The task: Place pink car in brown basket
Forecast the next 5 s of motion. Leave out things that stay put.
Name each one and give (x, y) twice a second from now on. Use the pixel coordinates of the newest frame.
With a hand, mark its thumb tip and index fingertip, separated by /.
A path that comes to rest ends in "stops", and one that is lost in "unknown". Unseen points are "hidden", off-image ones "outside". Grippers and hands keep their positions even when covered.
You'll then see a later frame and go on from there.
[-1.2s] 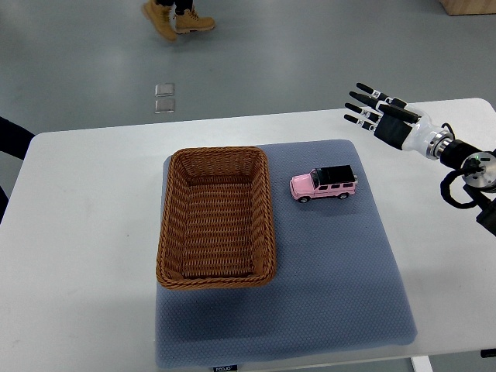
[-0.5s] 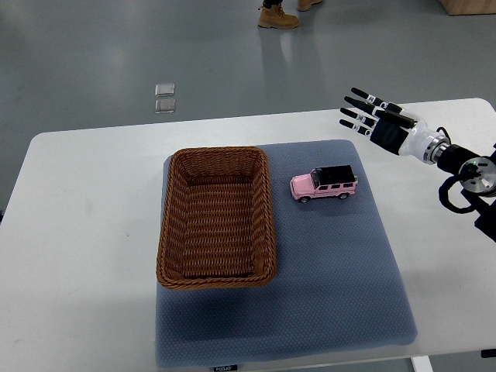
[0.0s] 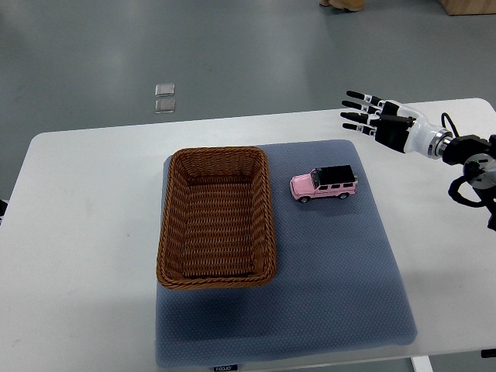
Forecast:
pink toy car: (323, 184) (323, 184) (323, 184) (323, 184) (321, 183) (310, 175) (292, 158) (274, 141) (232, 160) (218, 183) (219, 191)
five-fingered robot hand: (370, 122)/(347, 93) (340, 142)/(328, 98) (333, 172)/(312, 130) (333, 191)/(304, 153) (334, 190)/(308, 161) (319, 182)/(303, 160) (302, 166)/(285, 141) (285, 150)/(267, 122) (246, 167)/(223, 140) (234, 189)/(209, 163) (260, 171)/(236, 143)

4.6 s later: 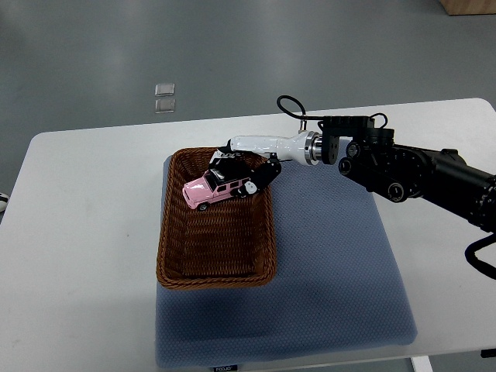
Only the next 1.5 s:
pink toy car: (219, 187) (219, 192) (220, 197) (221, 200)
five-fingered robot hand: (235, 193)/(209, 167) (266, 166)/(242, 138) (297, 139)/(275, 109) (316, 122)/(295, 91)

